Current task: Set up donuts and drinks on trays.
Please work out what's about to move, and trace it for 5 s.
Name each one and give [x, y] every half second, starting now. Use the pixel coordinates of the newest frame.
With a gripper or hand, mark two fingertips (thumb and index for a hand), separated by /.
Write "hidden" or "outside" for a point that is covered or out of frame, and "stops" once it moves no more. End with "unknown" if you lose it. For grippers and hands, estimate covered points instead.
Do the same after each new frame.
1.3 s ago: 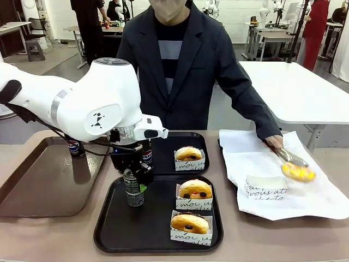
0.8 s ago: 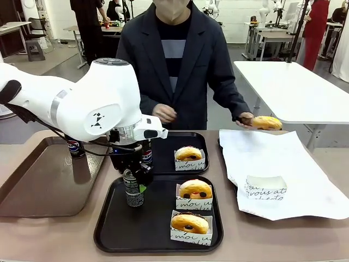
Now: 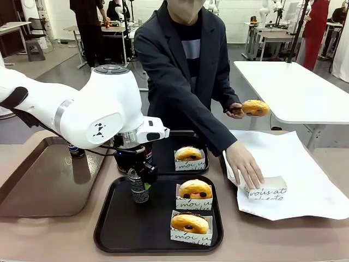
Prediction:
yellow-topped donut: [255, 108] [260, 106] [246, 91] [192, 94] [172, 107] [176, 120] [182, 128] [188, 137] stops
printed paper donut holder: [266, 188] [264, 176] [197, 114] [169, 114] [171, 118] [176, 126] [182, 134] [187, 142] stops
metal tongs: [243, 110] [246, 109] [239, 102] [209, 100] [203, 97] [207, 95] [211, 95] [214, 94] [214, 95] stops
hand on the left: [256, 174]/[263, 182] [253, 164]/[260, 170] [187, 105]/[187, 112] [158, 105]/[160, 112] [159, 110]/[161, 117] outside outside outside outside outside outside
hand on the right: [240, 108]/[240, 116] [244, 107]/[244, 116] [233, 102]/[232, 111] [215, 101]/[213, 108] [211, 99]/[210, 107] [213, 99]/[210, 108] [212, 99]/[208, 109] stops
robot's left gripper: [148, 188]/[135, 180] [151, 188]/[130, 176] [152, 180]/[130, 168] [137, 173]/[112, 162] [105, 157]/[76, 149] [92, 157]/[63, 151] [93, 156]/[64, 149] [75, 137]/[46, 139] [13, 110]/outside outside outside

